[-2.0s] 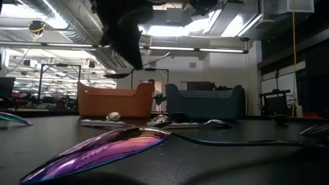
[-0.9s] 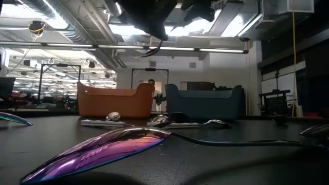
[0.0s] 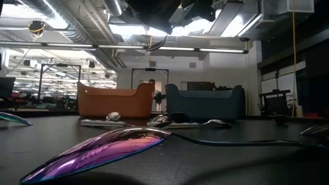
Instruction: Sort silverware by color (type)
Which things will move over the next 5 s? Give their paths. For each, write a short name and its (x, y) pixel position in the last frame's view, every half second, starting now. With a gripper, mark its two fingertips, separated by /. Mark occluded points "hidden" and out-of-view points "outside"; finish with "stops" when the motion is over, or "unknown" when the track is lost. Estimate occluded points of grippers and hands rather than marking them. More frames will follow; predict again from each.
slim metal spoon: (165, 36) (166, 36) (165, 37) (165, 37) (175, 47) (185, 63) (193, 82) (197, 94) (201, 97) (205, 98) (205, 98)
robot's right gripper: (184, 7)/(186, 18) (184, 10)/(185, 15) (184, 15)/(185, 15) (186, 16)/(186, 16) (191, 27)/(191, 27) (201, 43)/(201, 43) (204, 68)/(204, 68) (205, 85)/(205, 85) (209, 92)/(209, 92) stops

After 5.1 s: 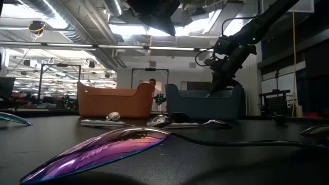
robot's left gripper: (170, 33)/(175, 34) (170, 33)/(175, 34) (170, 33)/(175, 34) (168, 36)/(173, 37) (163, 49)/(167, 49) (150, 59)/(155, 60) stops
robot's right gripper: (209, 92)/(210, 92) (209, 92)/(210, 92) (208, 91)/(211, 93) (208, 91)/(211, 94) (207, 86)/(210, 88) (211, 75)/(214, 78) (220, 61)/(220, 63) (244, 54)/(240, 58) (277, 80)/(270, 81) (292, 101)/(282, 101) (284, 113)/(275, 112)

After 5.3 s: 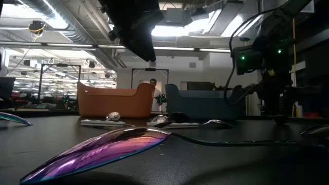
dark spoon: (281, 120) (281, 120) (280, 120) (278, 119) (272, 109) (270, 79) (269, 42) hidden hidden hidden hidden
robot's right gripper: (286, 118)/(276, 116) (289, 123)/(280, 121) (287, 124)/(284, 123) (287, 123)/(287, 123) (279, 119)/(279, 119) (283, 93)/(283, 93) (316, 45)/(316, 45) outside outside outside outside

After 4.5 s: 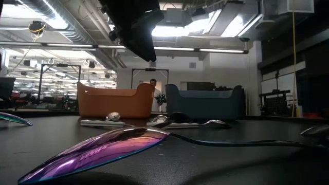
robot's left gripper: (150, 60)/(154, 60) (150, 60)/(154, 60) (150, 60)/(154, 60) (150, 60)/(154, 60) (150, 60)/(154, 60) (149, 61)/(155, 61) (149, 67)/(151, 65) (139, 84)/(134, 82) (131, 117)/(122, 119) (129, 128)/(121, 130) (126, 129)/(122, 130)

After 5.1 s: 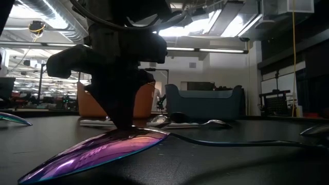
gray-handled spoon: (125, 124) (121, 125) (150, 91) (179, 56) (200, 28) (207, 16) (206, 14) (204, 14) (203, 14) (203, 16) (199, 16)
robot's left gripper: (126, 129)/(122, 131) (125, 130)/(124, 130) (128, 124)/(127, 124) (179, 63)/(179, 63) (210, 13)/(211, 12) (210, 5)/(211, 5) (208, 4)/(209, 4) (206, 4)/(207, 4) (207, 4)/(207, 4) (206, 5)/(207, 4) (201, 3)/outside
robot's right gripper: outside outside outside (273, 39)/(267, 41) (233, 36)/(231, 39) (218, 16)/(217, 20) (210, 15)/(210, 20) (201, 17)/(203, 21) (196, 22)/(199, 25) stops

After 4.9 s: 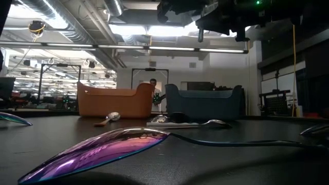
gray-handled spoon: (202, 16) (188, 14) (175, 17) (181, 38) (211, 61) (227, 54) (229, 46) (231, 37) (231, 29) (222, 23) (219, 22)
robot's left gripper: (205, 4)/(208, 1) outside outside outside outside (212, 11)/(216, 6) (228, 19)/(233, 14) (231, 19)/(235, 16) (232, 19)/(235, 17) (230, 22)/(233, 21) (232, 22)/(232, 22)
robot's right gripper: (198, 24)/(198, 24) (185, 19)/(185, 20) (174, 21)/(174, 21) (190, 52)/(190, 52) (225, 68)/(225, 68) (245, 57)/(245, 57) (277, 34)/(277, 35) (261, 15)/(261, 16) (255, 8)/(255, 9) outside/(245, 0) (245, 0)/(245, 1)

